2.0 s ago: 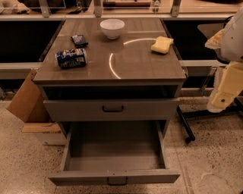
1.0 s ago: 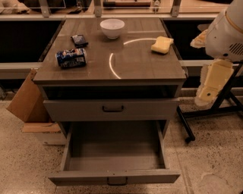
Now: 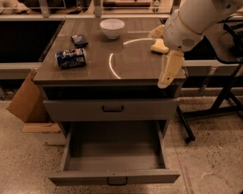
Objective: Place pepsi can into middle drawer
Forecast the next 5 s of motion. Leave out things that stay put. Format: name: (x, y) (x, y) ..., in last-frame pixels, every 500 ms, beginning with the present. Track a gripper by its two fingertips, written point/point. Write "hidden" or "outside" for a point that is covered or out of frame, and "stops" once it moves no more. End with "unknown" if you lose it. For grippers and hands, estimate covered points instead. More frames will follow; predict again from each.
robot gripper with yellow fingers: (161, 86)/(149, 36) (151, 81)/(138, 34) (140, 76)/(126, 32) (131, 74)/(120, 31) (123, 72)/(113, 29) (113, 70)/(106, 28) (103, 67)/(98, 27) (97, 67)/(93, 29) (91, 68)/(87, 33) (83, 69)/(77, 37) (76, 69)/(71, 45)

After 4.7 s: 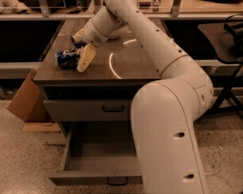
blue pepsi can: (71, 58) (69, 61) (68, 62) (67, 61) (67, 55) (68, 54) (71, 57) (73, 66) (76, 76) (80, 87) (85, 97)
robot gripper with yellow fingers: (80, 70)/(74, 38) (74, 68)/(69, 48) (71, 67)/(67, 52) (71, 64)/(66, 51) (71, 59)/(67, 45) (72, 58)/(68, 43) (76, 61)/(70, 47) (77, 70)/(71, 54) (80, 81)/(74, 65) (84, 92)/(79, 76) (89, 103)/(84, 86)

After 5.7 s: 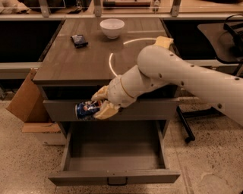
blue pepsi can: (93, 110) (101, 121) (106, 126) (113, 132) (121, 138) (128, 144) (129, 146) (132, 142) (135, 140) (137, 139) (140, 138)
robot gripper with yellow fingers: (96, 116)/(92, 99) (104, 128)/(101, 110) (108, 133)/(106, 115) (114, 138)/(114, 121) (122, 145)/(122, 128) (128, 151)/(130, 136) (129, 152)/(131, 138) (132, 150)/(134, 135) (135, 147)/(137, 134) (137, 145)/(140, 133) (139, 143)/(142, 132)

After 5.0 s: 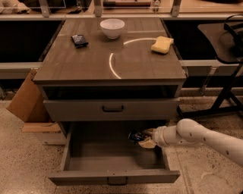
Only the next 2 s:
blue pepsi can: (140, 138) (139, 137) (139, 136) (141, 140) (143, 143)
robot gripper with yellow fingers: (139, 143)/(142, 132) (139, 142)/(142, 131) (139, 141)/(142, 130) (139, 147)/(146, 127) (140, 153)/(150, 124)

